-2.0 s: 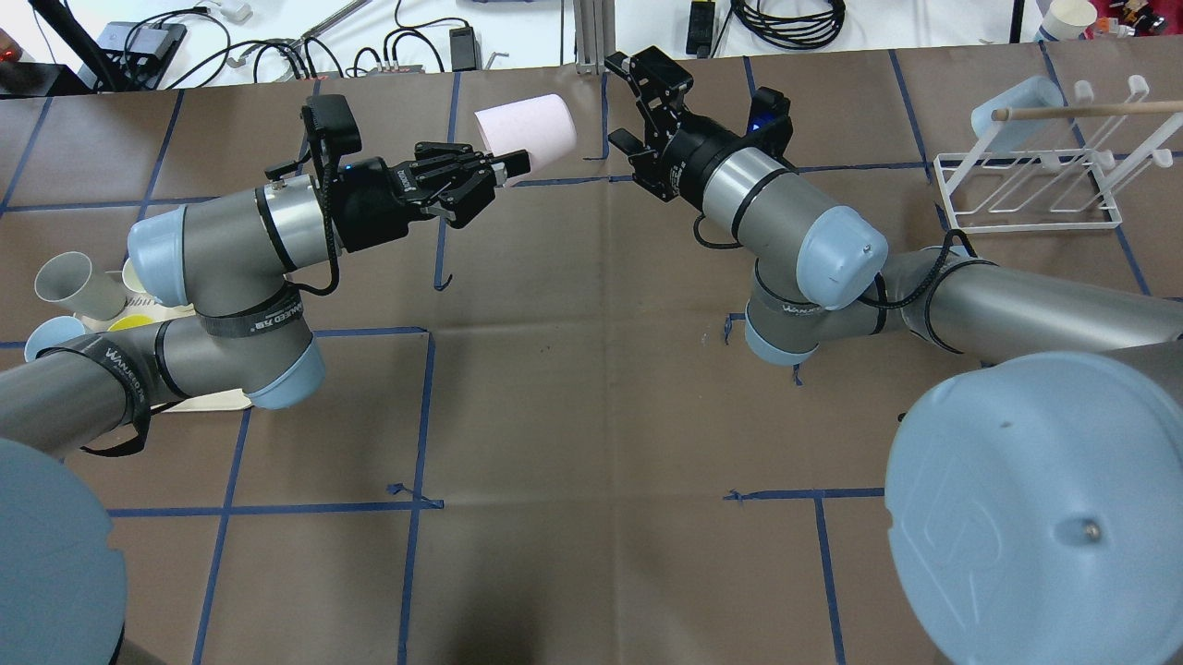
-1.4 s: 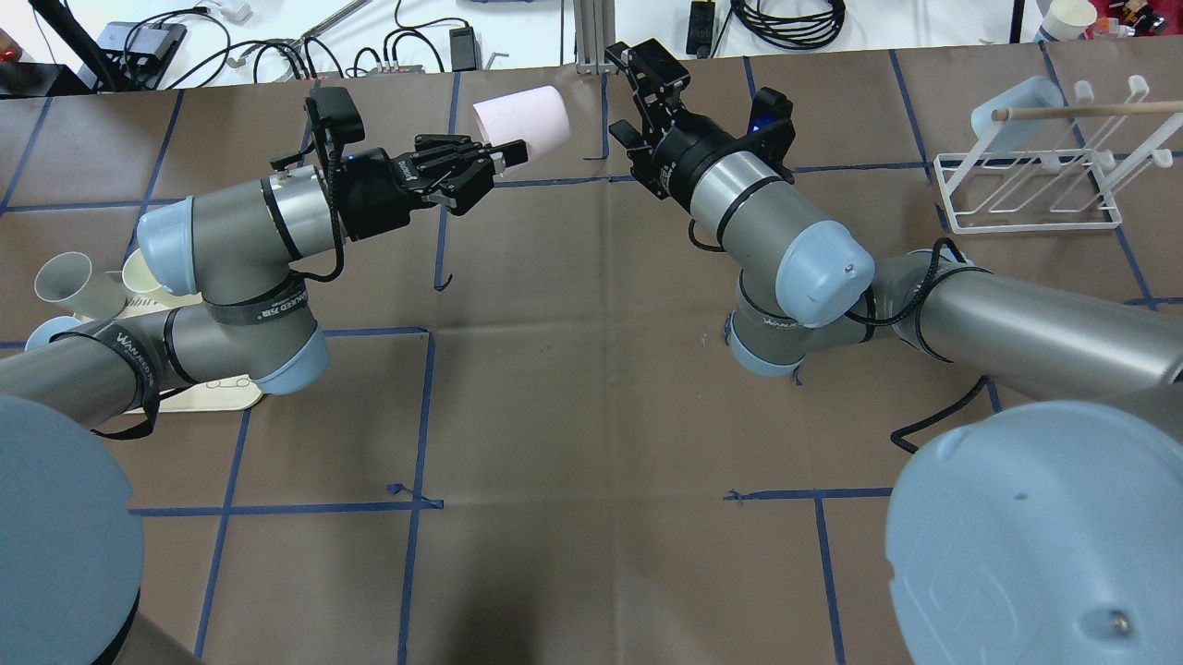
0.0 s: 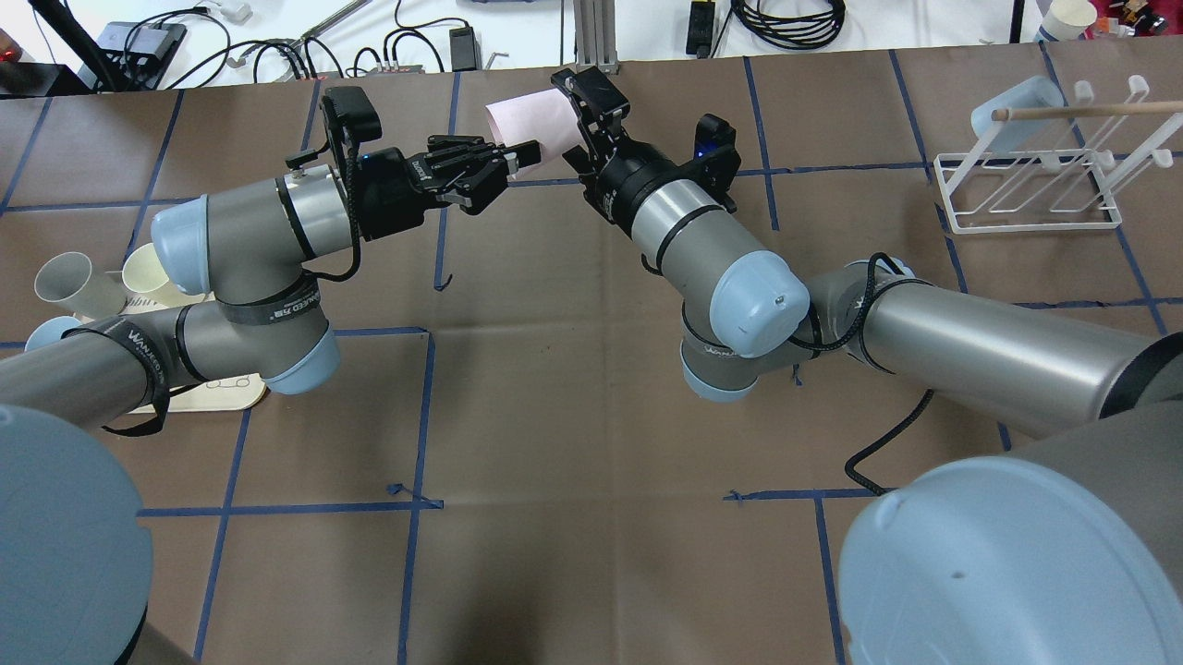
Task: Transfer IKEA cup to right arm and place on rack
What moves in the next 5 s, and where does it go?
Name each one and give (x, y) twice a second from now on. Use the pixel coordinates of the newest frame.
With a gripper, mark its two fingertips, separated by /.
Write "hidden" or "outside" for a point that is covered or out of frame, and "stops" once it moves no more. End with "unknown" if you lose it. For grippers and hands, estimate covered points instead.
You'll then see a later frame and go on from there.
pink plastic cup: (534, 126) (534, 126) (534, 126) (533, 126) (534, 126) (533, 124) (549, 104) (577, 70) (630, 44) (703, 40) (812, 35)
robot's left gripper: (539, 147)/(540, 148) (539, 147)/(541, 148) (540, 146)/(541, 147) (539, 145)/(541, 146) (539, 144)/(541, 146) (534, 138)/(544, 146) (502, 121)/(532, 144) (444, 100)/(479, 109) (400, 91)/(441, 85) (370, 95)/(417, 77) (361, 121)/(416, 101)
robot's right gripper: (562, 77)/(570, 146) (554, 83)/(562, 152) (539, 83)/(550, 151) (540, 83)/(550, 151) (541, 86)/(549, 140) (540, 83)/(547, 133) (539, 82)/(546, 132) (565, 40)/(570, 92) outside/(646, 43) outside/(724, 25) (789, 2)/(831, 12)

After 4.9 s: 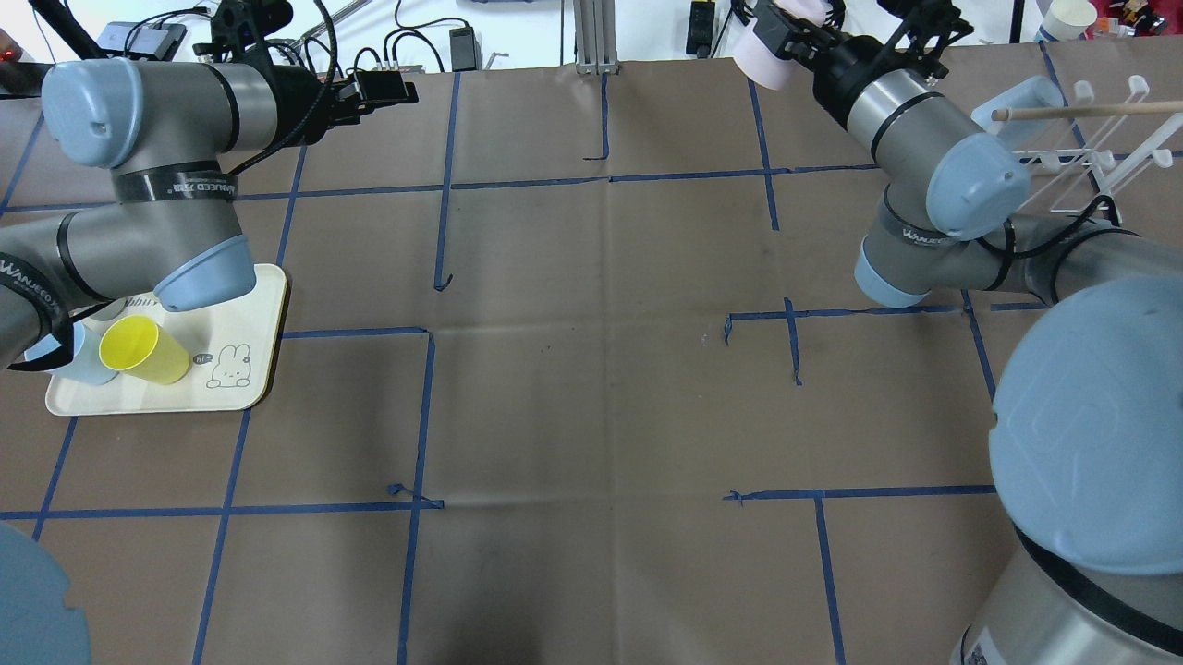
pink plastic cup: (778, 39) (898, 26) (1012, 25) (1115, 29) (1155, 50) (1154, 56) (1154, 63) (1149, 66) (1143, 69) (1129, 90) (1120, 107)
robot's left gripper: (361, 113)/(414, 92) (360, 143)/(423, 125) (324, 166)/(396, 152) (283, 169)/(365, 157) (277, 199)/(367, 186) (277, 211)/(367, 199) (269, 215)/(360, 203) (268, 212)/(359, 202) (261, 215)/(353, 206) stops
robot's right gripper: (759, 3)/(797, 19) outside outside outside (1165, 14)/outside (1166, 18)/outside (1156, 31)/outside (1150, 38)/outside (1142, 45)/(1181, 36) (1136, 47)/(1181, 37) (1133, 49)/outside

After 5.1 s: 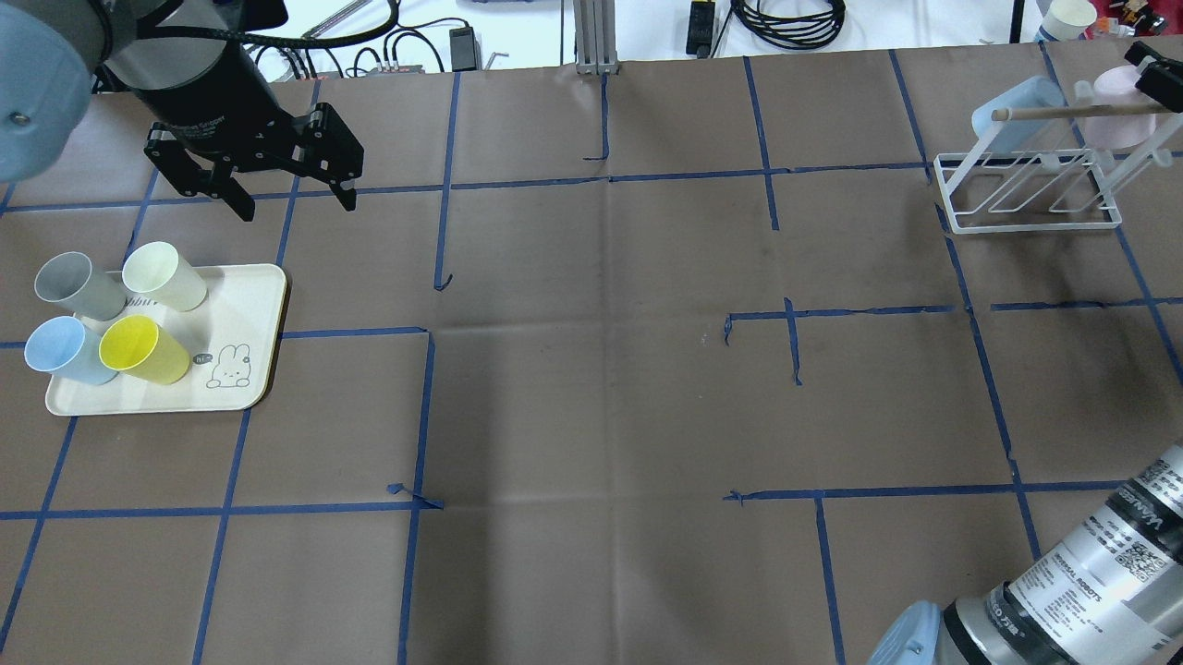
robot's right gripper: (1136, 47)/outside (1162, 16)/outside outside outside outside (1081, 27)/(1163, 32) (952, 137)/(1034, 135) (869, 179)/(956, 166) (797, 218)/(890, 202) (800, 234)/(896, 216) (798, 235)/(897, 223)

